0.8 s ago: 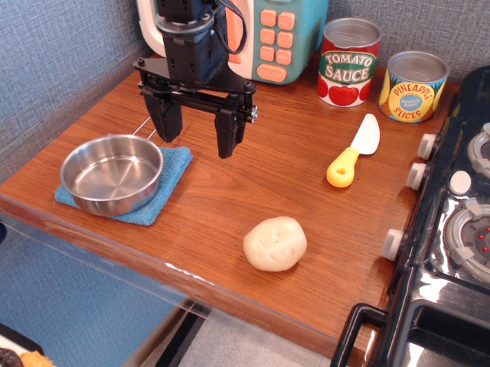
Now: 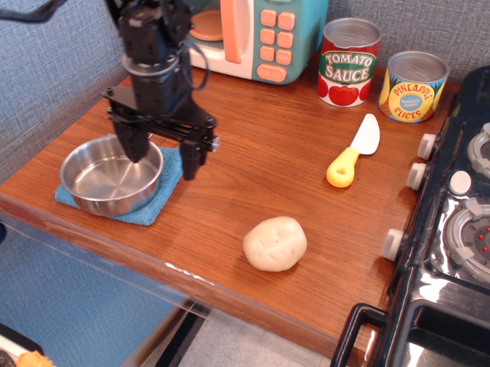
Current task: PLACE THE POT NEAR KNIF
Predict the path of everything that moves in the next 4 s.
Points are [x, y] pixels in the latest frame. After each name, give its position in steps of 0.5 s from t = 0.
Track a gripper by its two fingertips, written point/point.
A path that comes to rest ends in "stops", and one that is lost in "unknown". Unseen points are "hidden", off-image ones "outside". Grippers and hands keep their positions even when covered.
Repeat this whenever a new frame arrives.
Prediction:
small steel pot: [113, 174] [113, 174] [113, 174] [109, 174] [149, 129] [233, 146] [262, 162] [264, 174] [264, 174]
black robot gripper: [136, 161]/[189, 179] [136, 174]/[175, 188] [136, 188]/[160, 196] [140, 181]/[155, 189] [184, 131]/[196, 138] [262, 150]/[275, 156] [292, 176]/[305, 182] [287, 183]/[315, 192] [266, 148]/[317, 162]

